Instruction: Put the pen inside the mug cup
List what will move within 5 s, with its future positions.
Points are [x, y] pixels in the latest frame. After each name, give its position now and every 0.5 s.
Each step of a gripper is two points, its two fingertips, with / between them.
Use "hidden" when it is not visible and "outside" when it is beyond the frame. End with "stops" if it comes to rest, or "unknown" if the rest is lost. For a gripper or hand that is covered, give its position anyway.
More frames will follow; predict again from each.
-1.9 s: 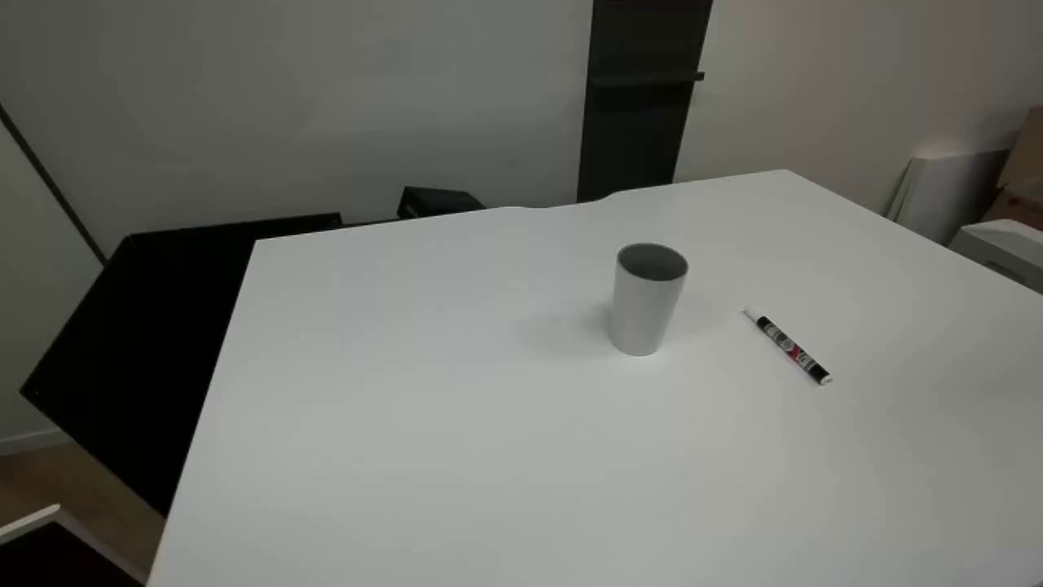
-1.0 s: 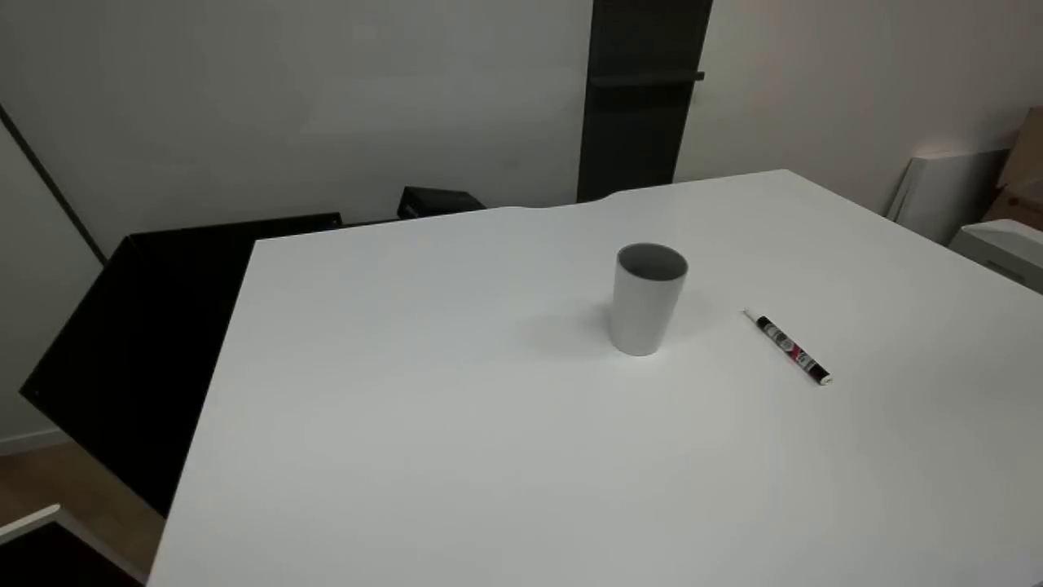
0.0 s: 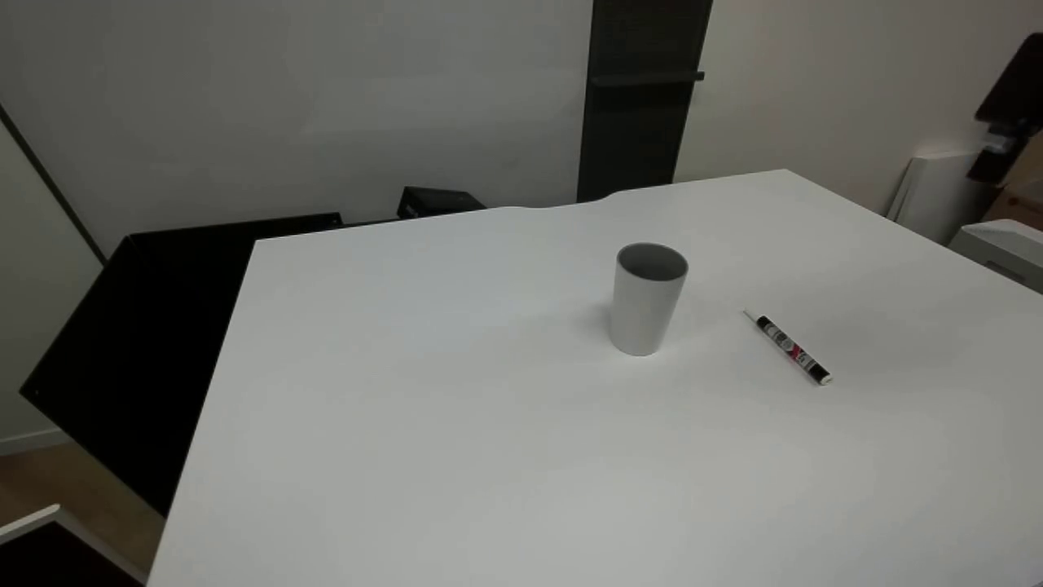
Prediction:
black and white marker pen: [789, 347] [789, 347] [789, 347] [789, 347] [789, 347] [789, 347] [789, 347] [789, 347] [789, 347] [794, 346] [817, 335]
gripper: outside/[989, 178] [919, 235]/[860, 248] [865, 273]/[808, 286] [855, 294]/[797, 306] [855, 294]/[796, 305] [857, 303]/[800, 316] [869, 326]/[811, 340] [861, 343]/[805, 356] [841, 352]/[788, 365] [821, 358]/[792, 366] [840, 350]/[823, 353]

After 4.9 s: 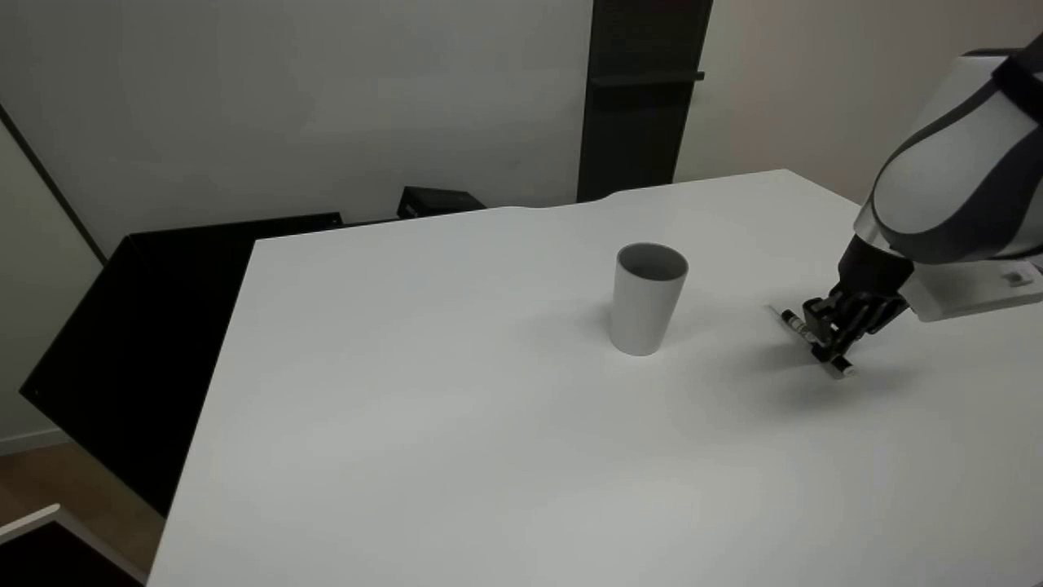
black and white marker pen: [813, 341] [844, 296] [863, 243] [847, 180] [782, 156] [712, 150] [659, 162] [640, 184] [638, 214] [639, 254] [640, 295]
gripper: [835, 352]/[818, 356] [862, 309]/[842, 308] [882, 253]/[856, 250] [866, 184]/[840, 176] [791, 157]/[770, 147] [719, 141]/[699, 130] [658, 161]/[639, 150] [643, 179]/[623, 169] [640, 206]/[621, 196] [650, 238]/[632, 228] [669, 256]/[631, 240]

